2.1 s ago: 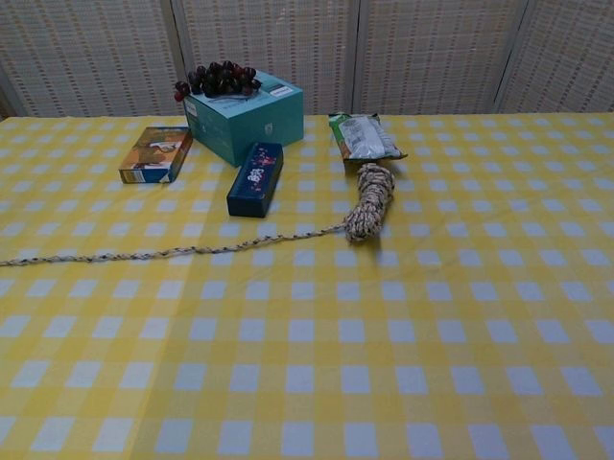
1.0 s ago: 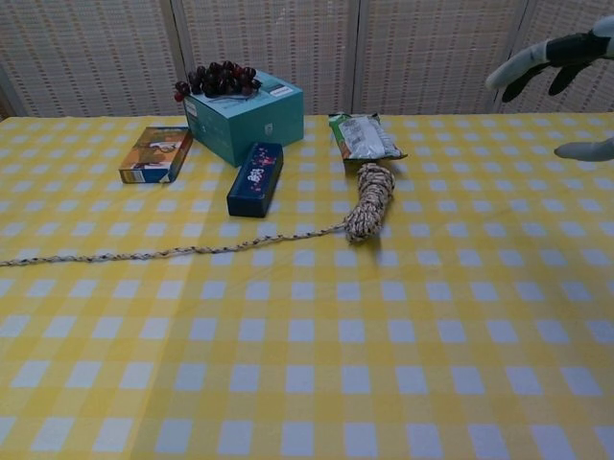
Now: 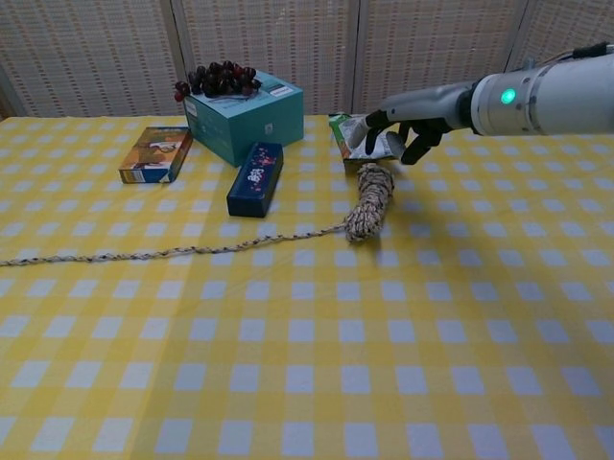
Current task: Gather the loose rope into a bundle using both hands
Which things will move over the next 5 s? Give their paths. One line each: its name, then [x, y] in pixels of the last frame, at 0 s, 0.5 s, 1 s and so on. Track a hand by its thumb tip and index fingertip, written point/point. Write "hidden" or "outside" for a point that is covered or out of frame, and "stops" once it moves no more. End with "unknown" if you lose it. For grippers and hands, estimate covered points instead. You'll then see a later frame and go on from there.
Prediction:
speckled beige rope bundle: [368, 204] [368, 204] [359, 202] [345, 199] [343, 199] [344, 200] [359, 211] stops
right robot hand: [390, 134]/[350, 146] [413, 165]/[367, 177] [402, 198]/[351, 191] [370, 197]/[320, 172] [377, 191]/[328, 137] [371, 192]/[321, 157] [388, 218]/[342, 166] [388, 222]/[342, 174] [382, 226]/[351, 196] [375, 228]/[355, 201] [372, 229]/[358, 205]

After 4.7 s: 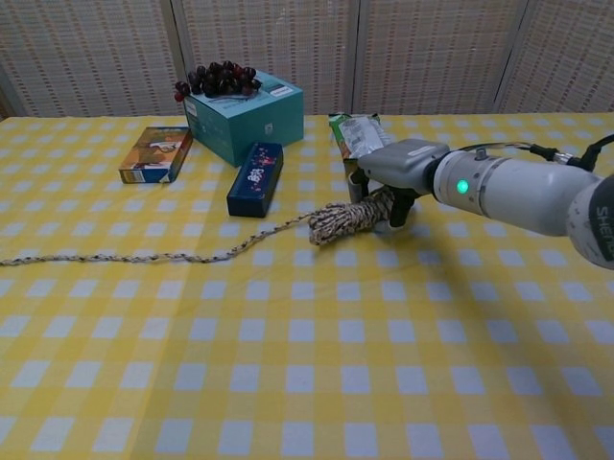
speckled beige rope bundle: [359, 214] [357, 215] [360, 202] [368, 166] [375, 147] [380, 137] [378, 141] [377, 147] [377, 152] [376, 155] [378, 157]
right robot hand: [373, 228]/[357, 203] [371, 230]/[359, 206] [373, 215]/[363, 191] [384, 181]/[376, 153] [392, 165]/[384, 133] [397, 158]/[389, 123] [395, 162]/[387, 127] [395, 167]/[386, 132] [394, 172]/[386, 138] [394, 175]/[386, 142] [396, 177]/[388, 144]
left robot hand: outside outside outside outside outside [0, 246]/[8, 208] [3, 266]/[12, 239] [8, 268]/[13, 251] [8, 264]/[12, 253] stops

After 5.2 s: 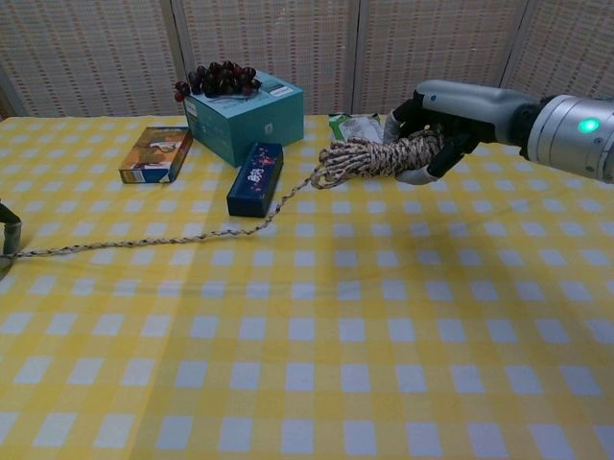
speckled beige rope bundle: [379, 158] [375, 146] [351, 116] [305, 89] [248, 81] [180, 79] [138, 83] [138, 62] [179, 18] [220, 2] [265, 0]
right robot hand: [396, 177]/[389, 145] [392, 167]/[386, 133] [362, 140]/[361, 103] [307, 113]/[314, 74] [252, 105]/[261, 65] [187, 103]/[198, 61] [147, 112]/[158, 63] [152, 97]/[161, 43] [189, 48]/[203, 6] [221, 6]/[235, 1] [251, 0]/[269, 0]
left robot hand: [9, 261]/[10, 254] [6, 253]/[4, 246] outside [0, 34]/[3, 23] outside outside outside outside outside [35, 87]/[32, 77] [18, 91]/[16, 79]

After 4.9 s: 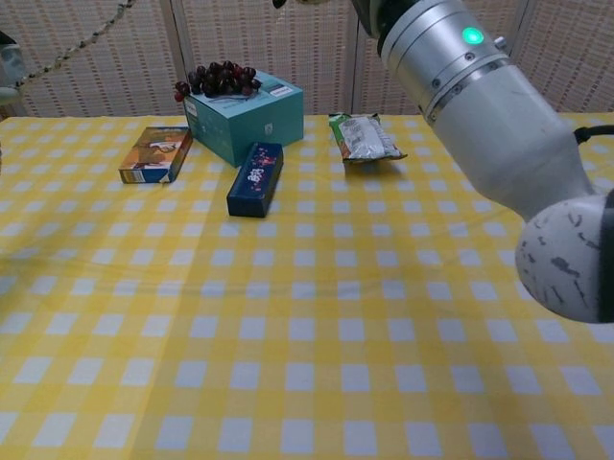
speckled beige rope bundle: [264, 0] [269, 0] [235, 6] [185, 20] [147, 48] [103, 73] [82, 94] [75, 103] [81, 72] [109, 29] [152, 6]
right robot hand: [251, 0]/[269, 0] [251, 0]/[269, 0] [213, 8]/[230, 0] [183, 48]/[199, 4] [154, 77]/[171, 27] [114, 105]/[129, 51] [79, 126]/[92, 69] [72, 135]/[90, 79] [56, 103]/[86, 42] [59, 42]/[97, 12] [89, 7]/[127, 0]
left robot hand: [19, 94]/[16, 82] [14, 79]/[13, 67] outside outside outside outside outside outside outside [82, 40]/[73, 24] [72, 56]/[63, 42]

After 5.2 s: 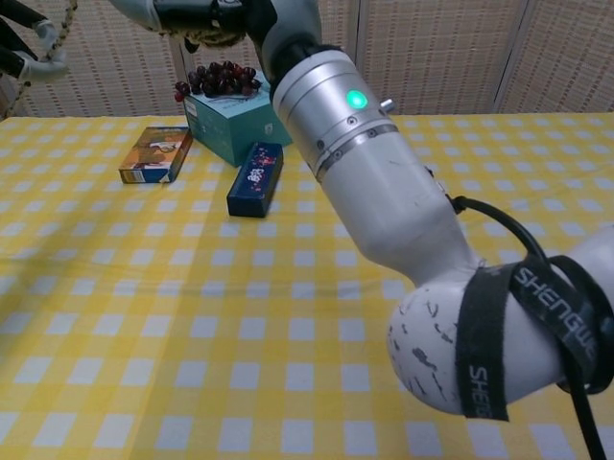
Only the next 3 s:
speckled beige rope bundle: [173, 2] [201, 0] [227, 0] [263, 0] [327, 0] [401, 1] [451, 4]
right robot hand: [107, 0]/[144, 0] [148, 0]/[180, 0] [177, 0]/[205, 0] [216, 0]/[240, 0] [280, 0]/[302, 0] [350, 2]/[370, 0] [409, 12]/[424, 0]
left robot hand: [66, 67]/[56, 55] [50, 100]/[41, 87] [36, 120]/[30, 109] [17, 126]/[13, 115] outside outside outside

